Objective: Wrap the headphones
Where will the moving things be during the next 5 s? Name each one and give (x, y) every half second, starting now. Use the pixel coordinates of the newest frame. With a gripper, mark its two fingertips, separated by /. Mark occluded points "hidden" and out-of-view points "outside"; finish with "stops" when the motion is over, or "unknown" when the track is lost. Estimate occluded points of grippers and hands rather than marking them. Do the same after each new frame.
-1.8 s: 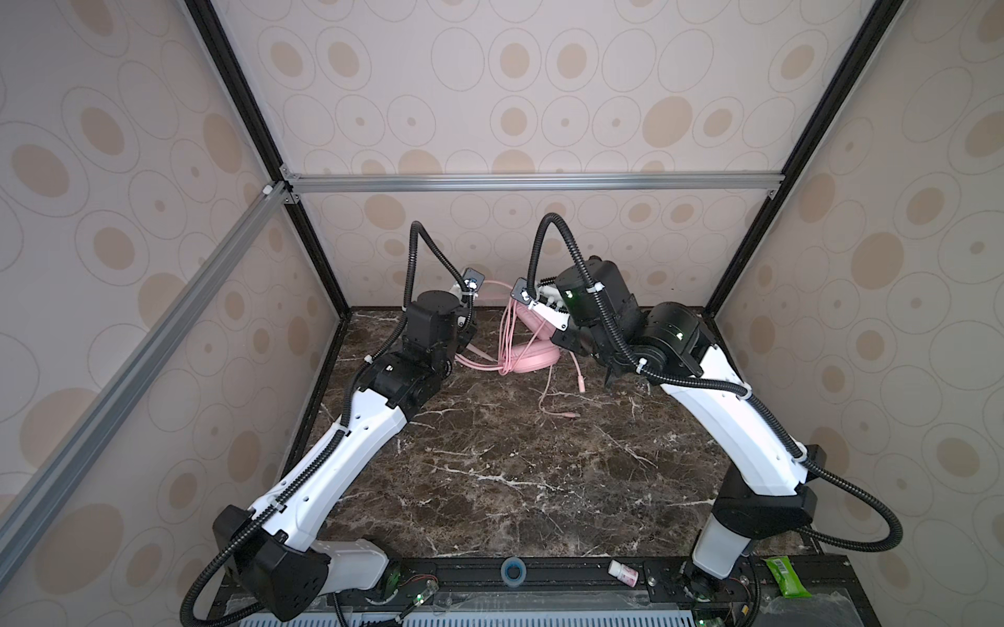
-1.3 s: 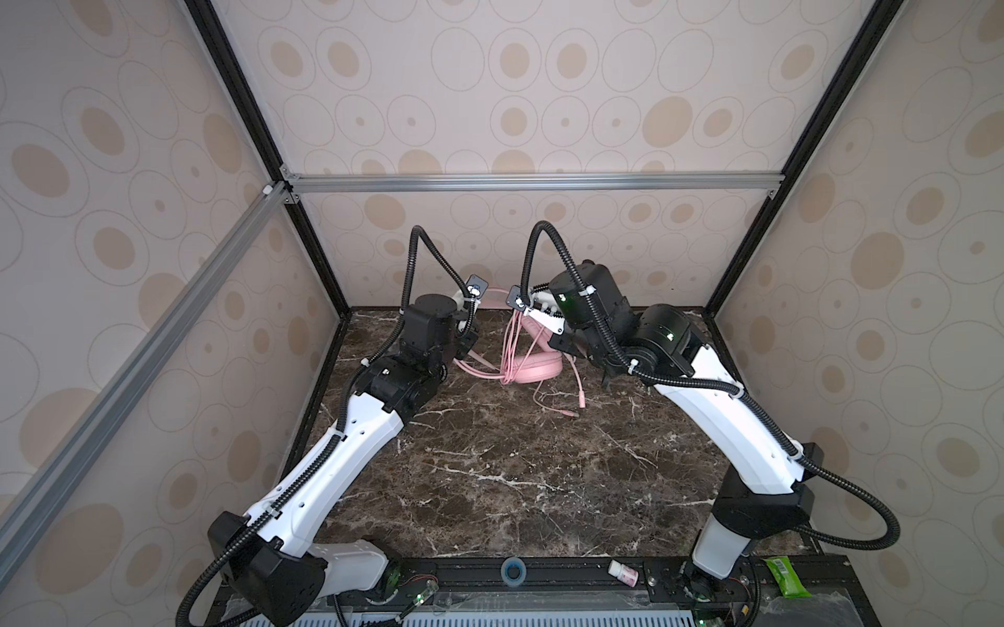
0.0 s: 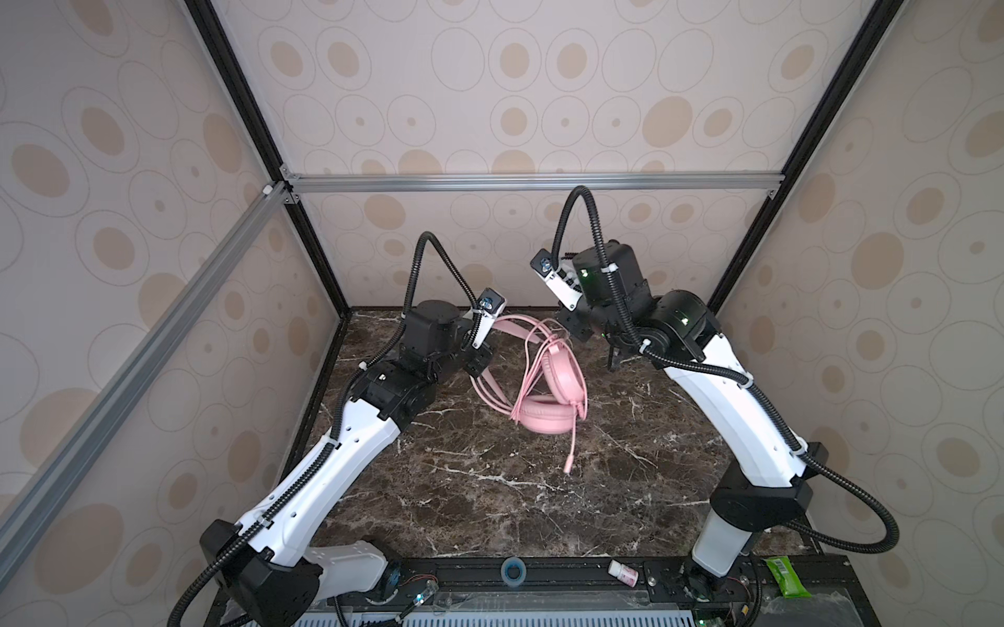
pink wired headphones: (532, 375) (530, 385) (531, 361) (539, 324) (552, 293) (559, 285) (562, 279) (557, 270) (544, 261) (528, 258) (511, 271)
robot's left gripper: (493, 328)/(494, 329) (492, 342)/(493, 342) (481, 330)/(482, 330) (484, 292)/(485, 293) (493, 270)/(494, 270) (503, 264)/(504, 264) (498, 258)/(499, 258) (499, 255)/(500, 255) (485, 252)/(486, 252) (458, 258)/(459, 258) (446, 279)/(447, 278)
robot's right gripper: (567, 294)/(573, 288) (574, 296)/(585, 285) (608, 298)/(635, 290) (594, 332)/(617, 328) (574, 335)/(589, 326) (554, 332)/(564, 324) (544, 329)/(547, 326) (539, 330)/(543, 327) (539, 335)/(540, 335) (536, 349)/(536, 348) (528, 387)/(529, 386)

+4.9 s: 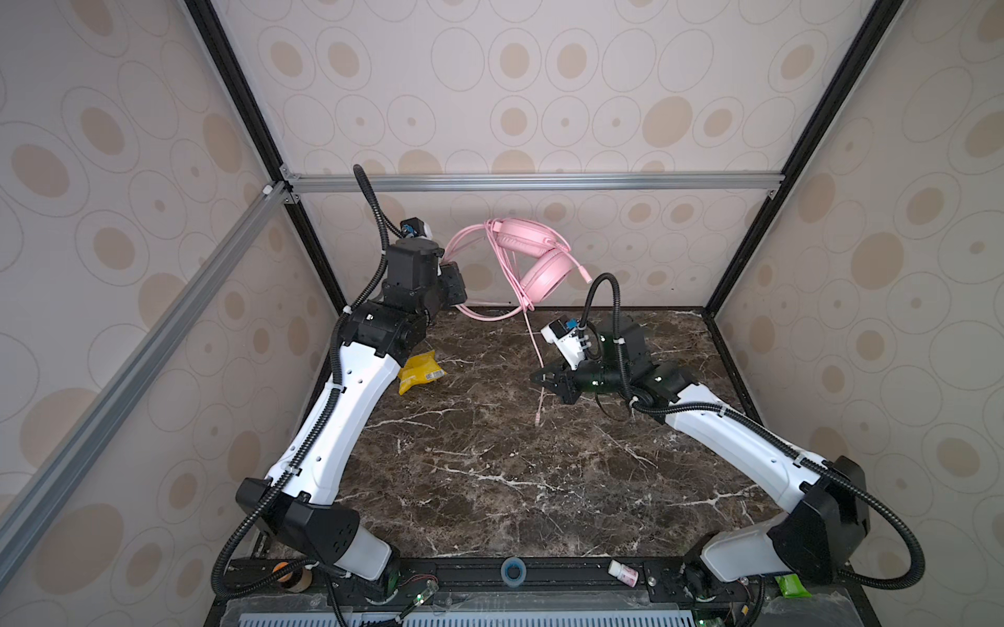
pink wired headphones: (513, 266) (506, 286) (506, 298) (510, 308) (518, 314) (526, 325) (533, 336) (540, 352) (545, 358) (556, 369) (560, 375)
robot's left gripper: (447, 272)/(448, 272) (437, 285)/(438, 284) (441, 291)/(442, 291) (451, 296)/(452, 296) (469, 301)/(470, 302) (477, 310)/(478, 310) (493, 312)/(494, 312) (496, 325)/(497, 326) (502, 328)/(503, 329) (520, 334)/(520, 335) (525, 333)/(526, 333)
robot's right gripper: (531, 378)/(531, 377) (524, 391)/(524, 391) (528, 380)/(528, 379) (534, 363)/(535, 363) (526, 373)/(527, 373) (528, 362)/(528, 362) (518, 352)/(520, 351) (531, 329)/(532, 328) (523, 330)/(524, 329) (514, 328)/(515, 326) (514, 325)/(515, 323)

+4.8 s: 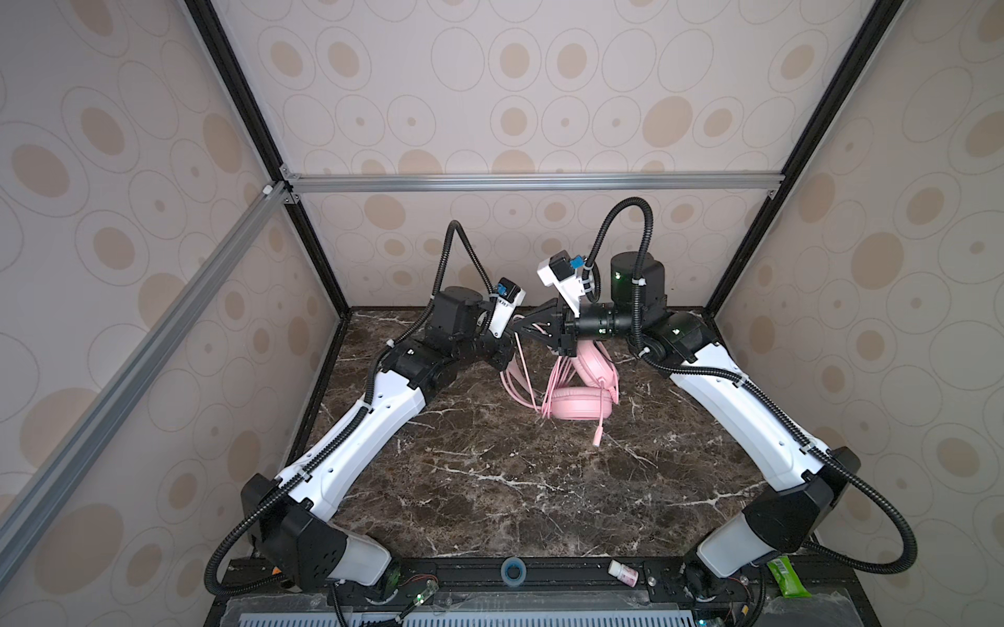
pink wired headphones: (560, 373) (560, 379) (561, 383) (556, 376) (555, 371) (558, 370) (563, 362) (569, 352) (573, 341) (577, 329) (588, 306)
robot's left gripper: (523, 333)/(524, 334) (525, 335)/(526, 336) (527, 340)/(528, 341) (518, 332)/(519, 333) (516, 334)/(516, 335) (518, 334)/(519, 334) (520, 327)/(521, 328) (523, 321)/(524, 321) (525, 312)/(526, 312) (527, 297)/(528, 297) (535, 272)/(536, 272)
robot's right gripper: (515, 325)/(515, 323) (517, 327)/(517, 325) (529, 324)/(532, 312) (545, 317)/(551, 303) (592, 297)/(606, 286) (610, 327)/(626, 322) (603, 359)/(618, 355) (575, 371)/(586, 368) (564, 378)/(573, 375) (578, 382)/(588, 380) (583, 386)/(593, 377)

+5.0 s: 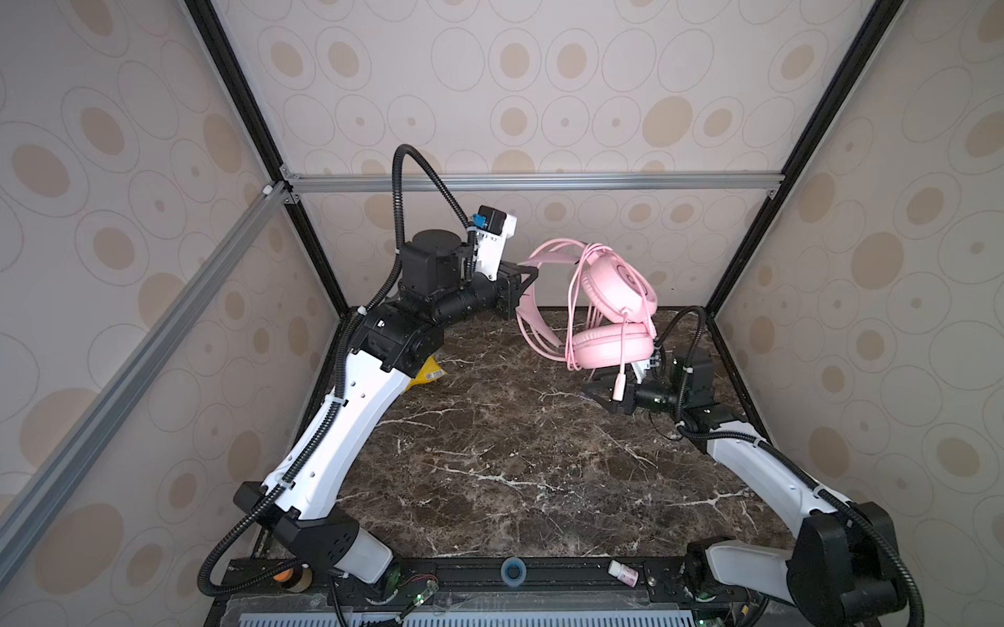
pink wired headphones: (588, 306) (591, 305) (592, 300) (588, 287) (580, 268) (570, 253) (555, 264) (554, 297) (556, 336) (559, 375) (565, 384)
robot's left gripper: (535, 272)/(536, 272) (538, 273)/(539, 273) (539, 266)/(540, 267) (536, 261)/(537, 262) (529, 245)/(530, 245) (497, 232)/(498, 232) (486, 254)/(487, 254) (486, 294)/(487, 295) (509, 314)/(510, 315) (526, 331)/(526, 332) (535, 339)/(536, 340)
robot's right gripper: (583, 386)/(593, 377) (577, 375)/(587, 366) (570, 374)/(576, 368) (572, 370)/(574, 368) (567, 379)/(567, 379) (572, 389)/(572, 388) (559, 415)/(559, 414) (561, 400)/(561, 399) (563, 377)/(563, 376) (550, 368)/(550, 367) (548, 367)/(549, 366)

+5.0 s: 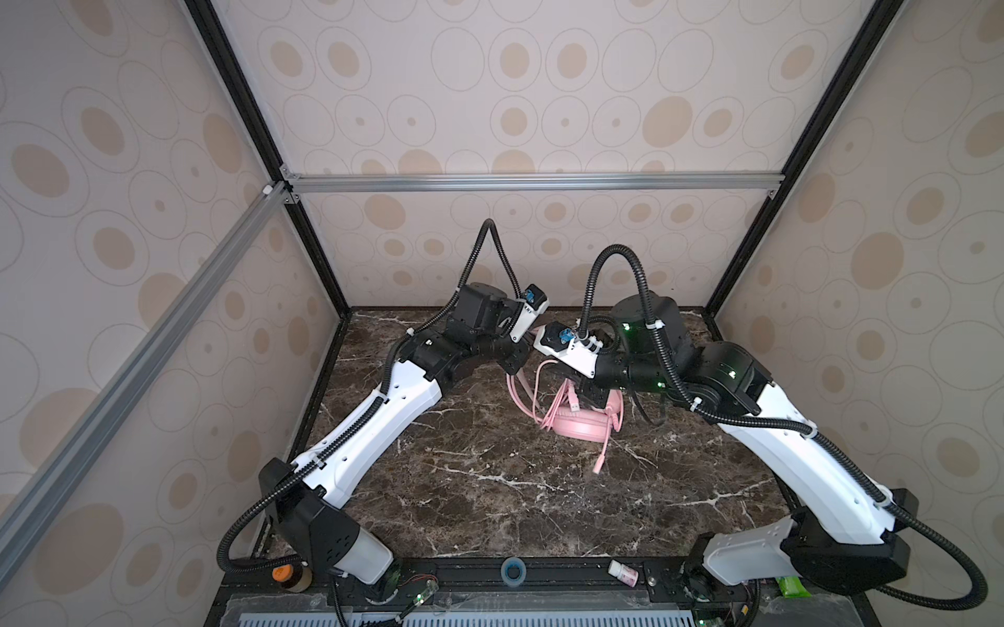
pink wired headphones: (565, 384) (568, 387) (569, 386) (569, 389) (573, 387) (574, 392) (580, 394) (579, 383) (580, 380) (583, 369) (584, 329)
robot's left gripper: (535, 339)/(536, 340) (538, 344)/(539, 345) (539, 342)/(540, 343) (540, 345)/(541, 345) (541, 341)/(542, 342) (540, 346)/(541, 347) (546, 350)/(547, 350) (542, 343)/(543, 343) (540, 342)/(541, 342) (539, 339)/(540, 339) (536, 302)/(537, 302)
robot's right gripper: (548, 367)/(549, 366) (541, 359)/(542, 358) (531, 354)/(531, 353) (534, 355)/(534, 354) (549, 337)/(549, 336) (558, 350)/(565, 330) (568, 352)/(580, 324) (579, 367)/(591, 338) (624, 328)/(644, 310) (642, 322)/(665, 313) (650, 342)/(675, 337)

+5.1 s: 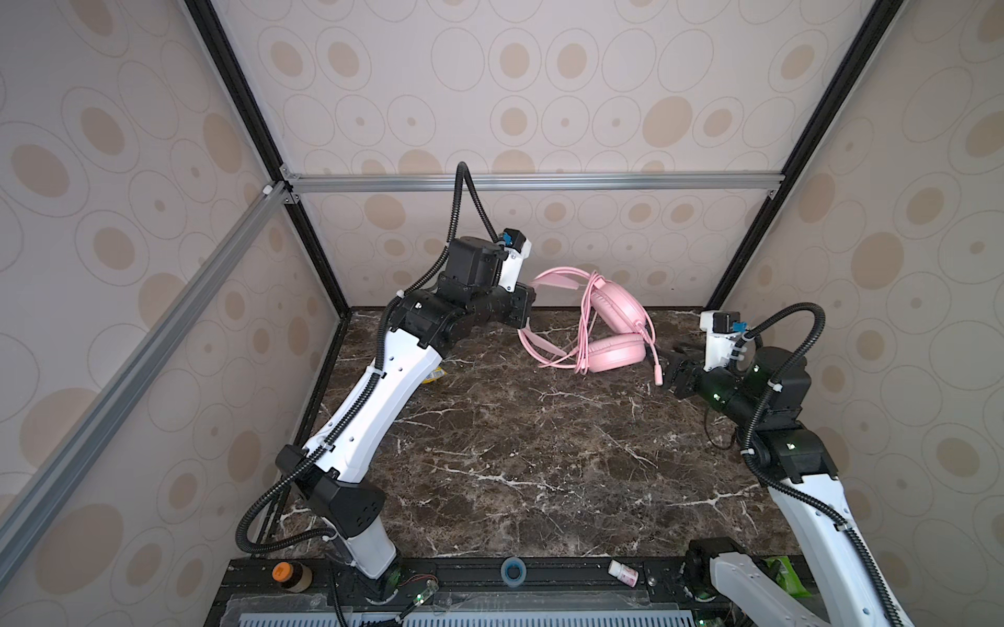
pink wired headphones: (584, 320) (568, 310) (566, 334) (566, 335) (566, 337) (566, 338) (566, 338) (564, 343) (569, 351) (574, 356) (572, 359)
robot's left gripper: (531, 295)/(532, 295) (514, 295)/(515, 295) (517, 314)/(518, 314) (522, 319)/(523, 319) (524, 321)/(525, 321) (524, 323)/(525, 324) (523, 322)/(524, 322) (519, 328)/(520, 328) (521, 334)/(522, 334) (526, 340)/(527, 340) (526, 340)/(527, 341)
robot's right gripper: (647, 348)/(672, 343) (649, 359)/(676, 335) (564, 397)/(569, 359) (542, 400)/(543, 374) (538, 391)/(539, 370) (542, 386)/(543, 373) (543, 381)/(544, 378) (542, 385)/(542, 383) (545, 392)/(545, 390) stops

